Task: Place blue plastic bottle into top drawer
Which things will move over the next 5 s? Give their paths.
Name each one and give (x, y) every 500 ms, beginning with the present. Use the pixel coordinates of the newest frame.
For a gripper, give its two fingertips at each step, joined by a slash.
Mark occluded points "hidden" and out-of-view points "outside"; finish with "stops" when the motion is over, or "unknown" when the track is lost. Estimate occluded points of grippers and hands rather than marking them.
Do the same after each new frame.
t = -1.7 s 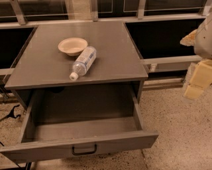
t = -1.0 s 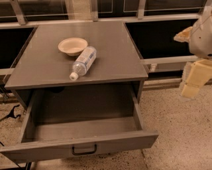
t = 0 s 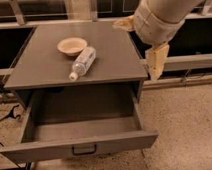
robot gripper: (113, 26)/(154, 80) (111, 27)/(155, 79) (102, 24)/(150, 73) (87, 22)/(139, 64) (68, 21)/(124, 55) (65, 27)/(117, 55) (62, 32)/(111, 56) (61, 37)/(107, 57) (64, 41)/(107, 58) (65, 43)/(105, 60) (64, 48)/(103, 62)

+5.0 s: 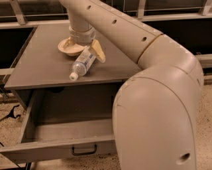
clear plastic bottle with blue label: (84, 63) (84, 63) (84, 63) (83, 62) (84, 60) (86, 58) (88, 54) (91, 51) (95, 49) (96, 48) (97, 47)
robot gripper: (64, 48)/(103, 62) (70, 53)/(97, 63) (76, 59)/(91, 65) (76, 59)/(90, 64) (77, 57)/(92, 63) (80, 54)/(94, 61) (83, 49)/(97, 60) (87, 45)/(100, 59) (92, 44)/(103, 59) (95, 43)/(103, 60) (96, 42)/(102, 60)

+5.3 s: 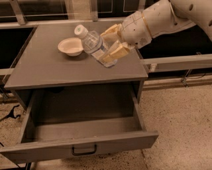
clear plastic bottle with blue label: (97, 47) (100, 47) (101, 45) (99, 48) (94, 55) (87, 63) (80, 71) (70, 77) (68, 80) (63, 86) (57, 92)
robot gripper: (97, 43)/(102, 60) (99, 45)/(100, 60) (100, 45)/(100, 59) (98, 47)/(98, 62) (94, 54)/(93, 68) (87, 62)/(85, 77) (80, 70)/(78, 85) (71, 75)/(69, 90) (69, 77)/(67, 93) (64, 82)/(62, 98) (59, 87)/(57, 103)

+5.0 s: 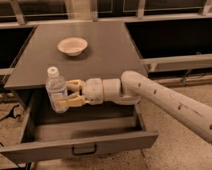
clear plastic bottle with blue label: (57, 92) (57, 97) (58, 103) (59, 107) (60, 111) (61, 112) (61, 113) (64, 113) (67, 113) (67, 114) (67, 115)
robot gripper: (59, 87)/(57, 103) (59, 92)/(56, 108) (60, 98)/(57, 114) (60, 102)/(58, 117) (61, 107)/(59, 121) (62, 108)/(60, 122) (62, 109)/(61, 123) (65, 109)/(63, 122) (67, 108)/(65, 122) (67, 110)/(65, 123) (67, 111)/(65, 125)

